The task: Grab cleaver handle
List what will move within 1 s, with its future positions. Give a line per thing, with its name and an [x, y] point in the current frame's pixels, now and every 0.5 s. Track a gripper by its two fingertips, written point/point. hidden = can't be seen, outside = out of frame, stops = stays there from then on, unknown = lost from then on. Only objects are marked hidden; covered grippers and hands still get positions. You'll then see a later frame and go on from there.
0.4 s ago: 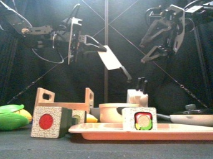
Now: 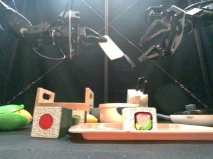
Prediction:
toy cleaver with black handle: [115, 50] [115, 41] [114, 41]
left gripper: [107, 40]/[105, 42] [106, 32]/[104, 34] [105, 32]/[104, 34]
right gripper: [139, 45]/[139, 60] [130, 46]/[130, 56] [128, 49]/[129, 54]

